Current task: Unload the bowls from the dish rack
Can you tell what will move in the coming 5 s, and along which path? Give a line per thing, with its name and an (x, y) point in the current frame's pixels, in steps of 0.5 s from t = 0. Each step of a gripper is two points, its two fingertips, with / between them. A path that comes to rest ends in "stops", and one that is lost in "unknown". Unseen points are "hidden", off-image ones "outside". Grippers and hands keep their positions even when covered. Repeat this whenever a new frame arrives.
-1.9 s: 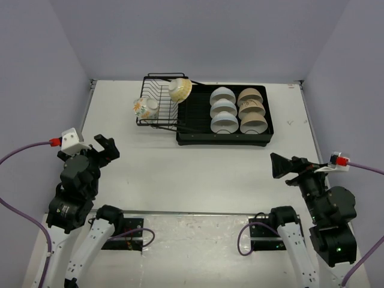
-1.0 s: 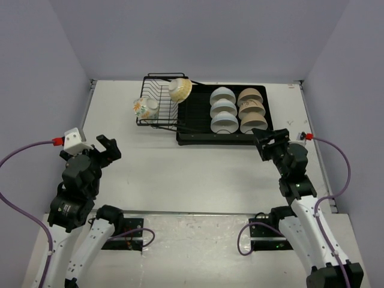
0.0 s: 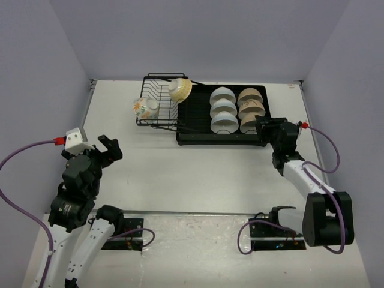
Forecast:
robot's right gripper: (257, 116)/(257, 123) (256, 116)/(256, 118) (256, 119)/(256, 120) (258, 123)/(258, 124) (262, 118)/(262, 118) (267, 110)/(266, 112) (262, 114)/(260, 124) (256, 115)/(255, 124) (254, 113)/(253, 116) (254, 115)/(253, 116) (255, 116)/(255, 117)

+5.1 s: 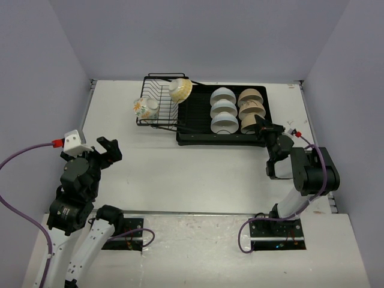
plain tan bowl: (254, 124) (254, 124) (253, 123) (252, 121) (254, 116) (257, 104) (250, 111) (242, 154) (240, 167) stops
robot's right gripper: (255, 115)/(255, 116) (256, 117)/(255, 118) (253, 114)/(253, 115) (253, 113)/(253, 114) (257, 110)/(257, 110) (257, 101)/(257, 101) (221, 99)/(222, 99) (229, 164)/(230, 163) (227, 173)/(228, 173) (221, 176)/(231, 172) (212, 141)/(235, 140)

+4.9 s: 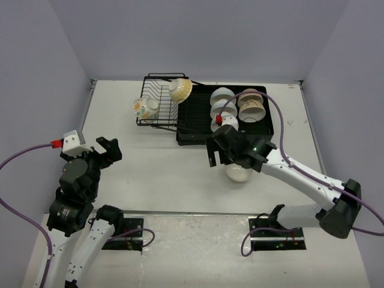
robot's right gripper: (213, 158)/(235, 153) (228, 129)/(238, 141) (225, 118)/(224, 131) (226, 116)/(225, 125) (225, 115)/(225, 121) (224, 112)/(224, 116) stops

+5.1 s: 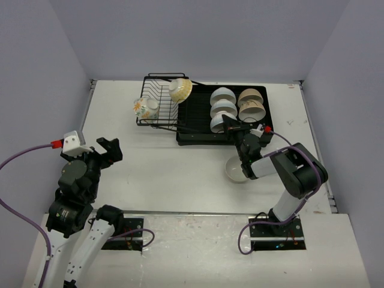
white bowl: (223, 122) (223, 122) (223, 122) (223, 122) (223, 120) (223, 110) (222, 109) hidden (195, 170) (196, 174) (197, 175)
robot's right gripper: (223, 115)/(223, 116) (222, 116)/(222, 117) (222, 116)/(222, 117) (222, 116)/(222, 117) (224, 109)/(224, 109) (226, 101)/(226, 102) (224, 103)/(223, 103) (183, 111)/(184, 110) (186, 177)/(187, 177) (187, 184)/(188, 184) (182, 188)/(196, 175)

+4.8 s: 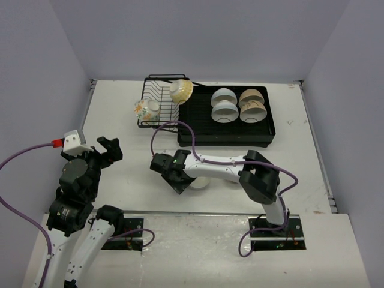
robot's left gripper: (93, 146)/(116, 138) (93, 146)/(116, 138) (94, 145)/(117, 137) (96, 145)/(119, 137) (96, 144)/(120, 137) (97, 143)/(120, 136) (98, 141)/(121, 134) stops
robot's right gripper: (184, 189)/(193, 180) (187, 153)/(207, 142) (258, 116)/(263, 131) (259, 107)/(258, 119) (259, 103)/(258, 109) (258, 102)/(257, 105) (258, 102)/(257, 103) (261, 103)/(260, 104) (262, 103)/(261, 104) (262, 104)/(261, 105) (261, 98)/(260, 99)

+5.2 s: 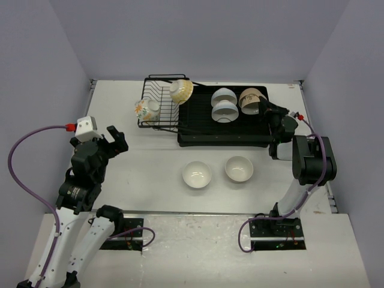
tan bowl with flower motif: (254, 104) (256, 101) (255, 98) (262, 111) (253, 160) (249, 162) (245, 164) stops
robot's right gripper: (260, 97)/(260, 98) (263, 95)/(262, 95) (259, 93)/(258, 94) (252, 111)/(253, 111) (240, 162)/(241, 161) (231, 167)/(232, 166) (230, 168)/(231, 167) (222, 165)/(235, 161) (229, 124)/(239, 135) (224, 111)/(224, 123) (221, 103)/(220, 110)

